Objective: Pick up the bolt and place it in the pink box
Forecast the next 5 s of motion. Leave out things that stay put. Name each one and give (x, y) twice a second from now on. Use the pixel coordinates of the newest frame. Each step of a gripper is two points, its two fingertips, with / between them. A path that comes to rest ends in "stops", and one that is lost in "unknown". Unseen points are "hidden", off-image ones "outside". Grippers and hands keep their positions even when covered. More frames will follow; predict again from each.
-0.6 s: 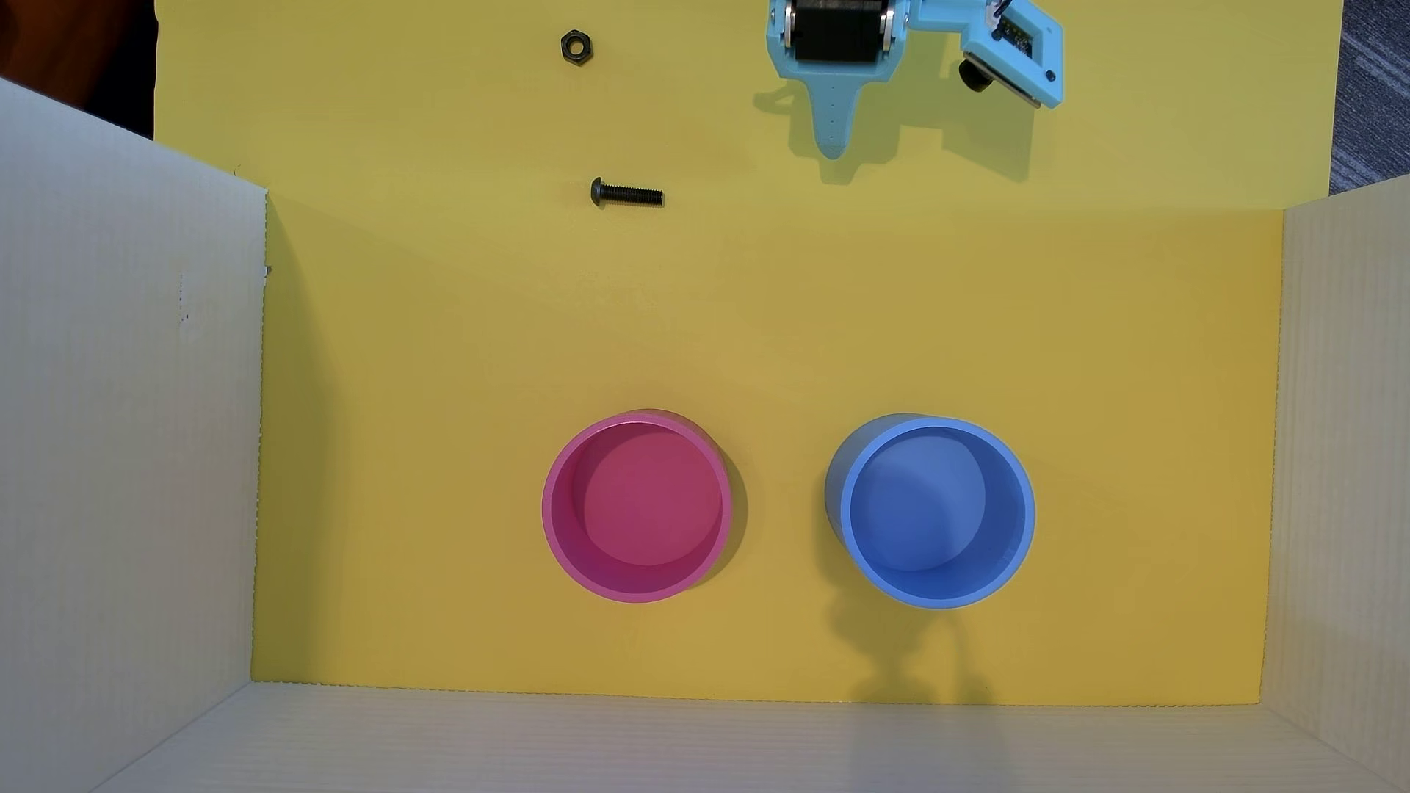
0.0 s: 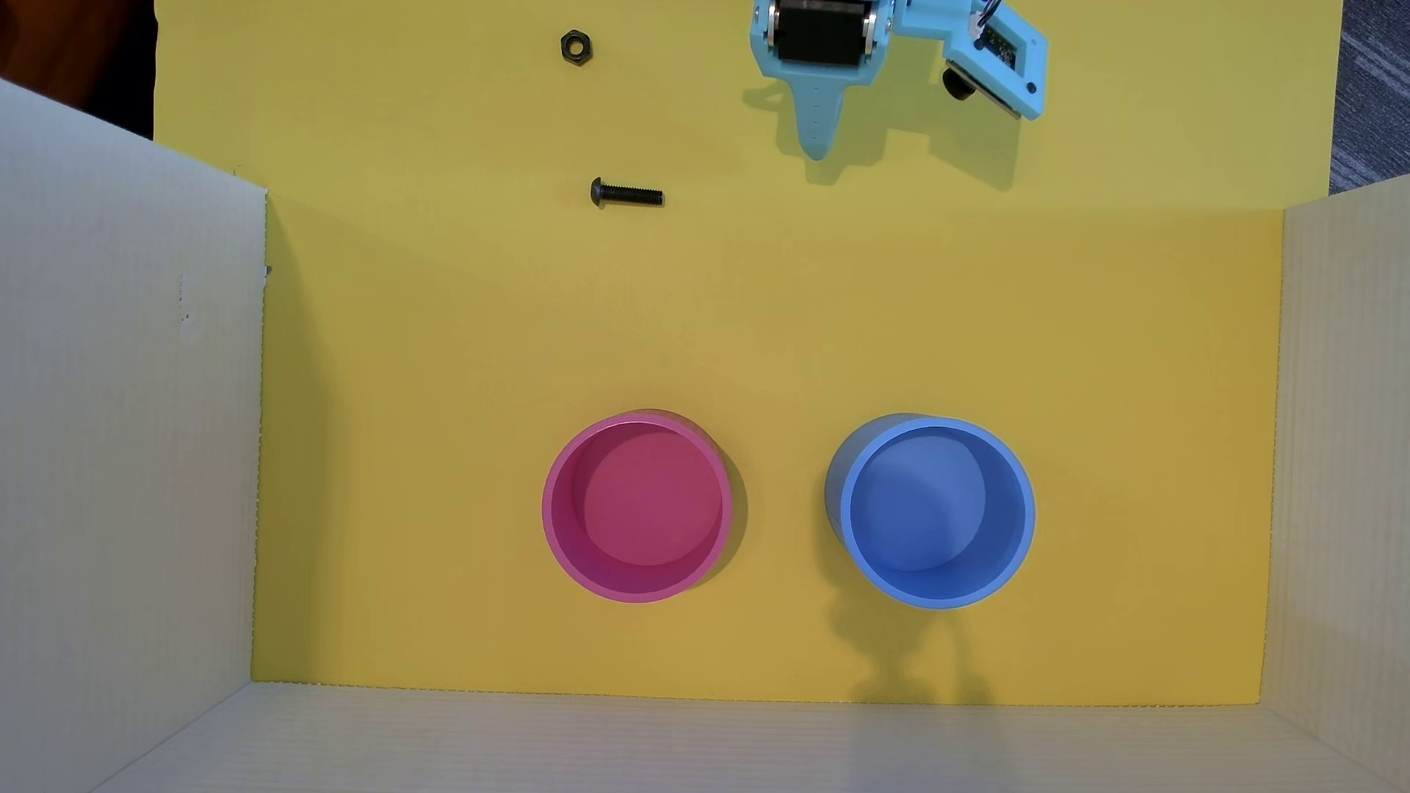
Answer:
gripper: (809, 147)/(809, 147) (783, 147)/(783, 149) (613, 117)/(612, 118) (593, 120)/(585, 138) (592, 116)/(582, 145) (659, 139)/(653, 171) (643, 171)/(636, 203) (632, 182)/(624, 213) (624, 207)/(621, 216) (609, 227)/(608, 233) (605, 273)/(604, 279)

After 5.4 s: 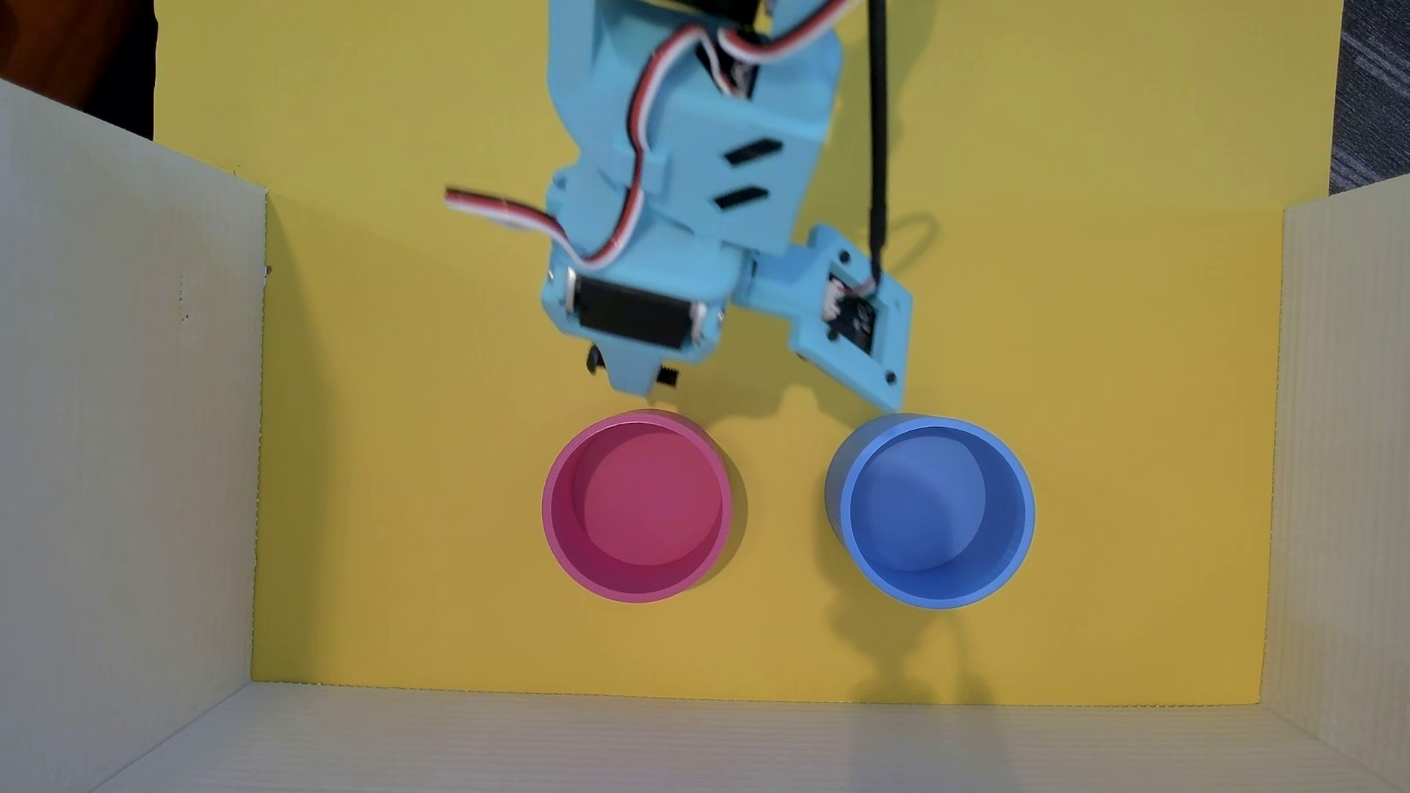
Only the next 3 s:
black bolt: (632, 368) (602, 467) hidden hidden (661, 449) stops
gripper: (648, 361)/(647, 367) (624, 457)/(623, 463) (643, 509)/(642, 516) (656, 499)/(652, 527) (695, 382)/(695, 384) (802, 214)/(802, 215) (823, 186)/(824, 187)

